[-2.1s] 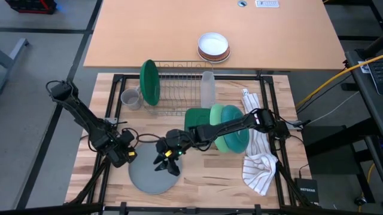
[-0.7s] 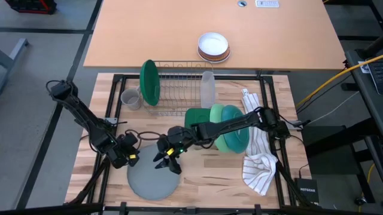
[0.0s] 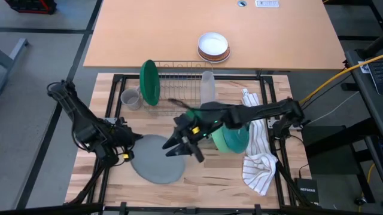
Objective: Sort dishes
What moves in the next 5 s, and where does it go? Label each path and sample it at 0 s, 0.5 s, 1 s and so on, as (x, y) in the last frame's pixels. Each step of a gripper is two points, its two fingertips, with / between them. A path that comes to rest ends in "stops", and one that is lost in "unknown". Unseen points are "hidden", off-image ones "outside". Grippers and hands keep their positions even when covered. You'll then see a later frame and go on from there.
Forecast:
gray plate: (157, 159) (160, 145) (163, 125) (162, 110) (161, 95) (162, 89) (164, 83) (166, 81) stops
robot's left gripper: (143, 136)/(143, 136) (143, 123)/(143, 123) (137, 106)/(137, 106) (139, 95)/(139, 95) (138, 83)/(138, 83) (141, 79)/(141, 79) (147, 73)/(147, 73) stops
robot's right gripper: (167, 155)/(164, 148) (181, 141)/(178, 137) (188, 125)/(186, 120) (189, 99)/(190, 101) (196, 104)/(199, 108) (199, 84)/(203, 89) (190, 76)/(194, 80) (183, 68)/(185, 73) (182, 66)/(183, 72) (182, 71)/(183, 81) (184, 66)/(184, 75)

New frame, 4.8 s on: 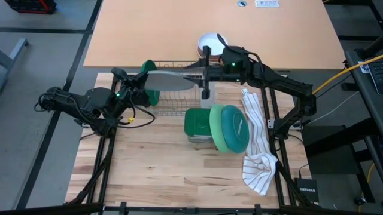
robot's left gripper: (147, 71)/(147, 71) (149, 71)/(149, 71) (149, 71)/(149, 71) (149, 71)/(149, 71) (152, 73)/(152, 73) (152, 73)/(152, 73) (152, 73)/(152, 73) (152, 73)/(152, 73) (152, 73)/(152, 73) (153, 73)/(153, 74) (152, 74)/(154, 78)
robot's right gripper: (184, 67)/(183, 76) (184, 67)/(184, 76) (182, 66)/(181, 76) (184, 72)/(184, 81) (184, 71)/(184, 80) (184, 71)/(184, 80) (184, 71)/(184, 80) (185, 69)/(184, 78) (186, 66)/(185, 75) (186, 69)/(186, 70) (186, 67)/(186, 68)

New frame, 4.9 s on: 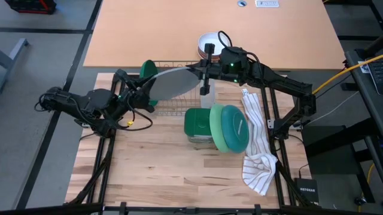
gray plate: (172, 84) (172, 78) (173, 72) (176, 68) (177, 69) (175, 74) (172, 79) (167, 82) (164, 83) (159, 82) (164, 82)
robot's left gripper: (152, 73)/(154, 76) (150, 81)/(155, 87) (150, 92)/(154, 99) (151, 100)/(155, 107) (150, 102)/(154, 109) (147, 103)/(150, 109) (144, 102)/(147, 108) stops
robot's right gripper: (186, 67)/(186, 68) (186, 65)/(186, 66) (183, 71)/(184, 71) (182, 81)/(182, 81) (176, 82)/(176, 82) (168, 88)/(169, 88) (170, 83)/(171, 83) (165, 87)/(165, 87) (164, 86)/(164, 86) (163, 83)/(163, 83) (167, 84)/(167, 84)

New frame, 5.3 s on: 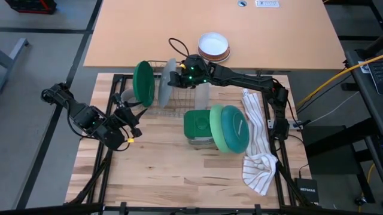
robot's left gripper: (143, 102)/(147, 108) (143, 102)/(147, 108) (150, 101)/(154, 107) (153, 100)/(157, 105) (154, 108)/(156, 111) (134, 107)/(134, 107) (150, 128)/(150, 128) (142, 116)/(142, 116) (138, 115)/(138, 115) (136, 106)/(136, 106) (134, 107)/(134, 107)

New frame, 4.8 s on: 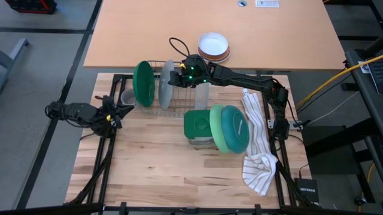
gray plate: (166, 84) (166, 85) (166, 85) (165, 85) (163, 86) (163, 86) (164, 86) (164, 86) (158, 85) (153, 84) (151, 85)
robot's right gripper: (169, 82)/(170, 82) (169, 82)/(170, 82) (169, 82)/(170, 82) (169, 82)/(170, 82) (168, 80)/(170, 80) (163, 79)/(170, 78) (164, 82)/(175, 80) (157, 81)/(168, 80) (149, 82)/(158, 81) (148, 85)/(157, 83) (145, 93)/(152, 90)

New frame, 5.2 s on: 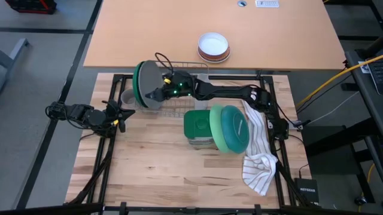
robot's left gripper: (135, 111)/(135, 111) (135, 111)/(135, 111) (135, 111)/(135, 111) (135, 111)/(135, 111) (135, 107)/(135, 107) (135, 107)/(135, 107) (136, 107)/(136, 107) (147, 113)/(147, 113) (157, 119)/(158, 119) stops
robot's right gripper: (146, 94)/(152, 92) (165, 93)/(175, 86) (193, 117)/(201, 105) (223, 130)/(236, 119) (225, 144)/(238, 135) (218, 153)/(229, 143) (230, 160)/(241, 149) (232, 166)/(242, 155) (228, 170)/(238, 160) (232, 171)/(242, 160) (235, 164)/(246, 154)

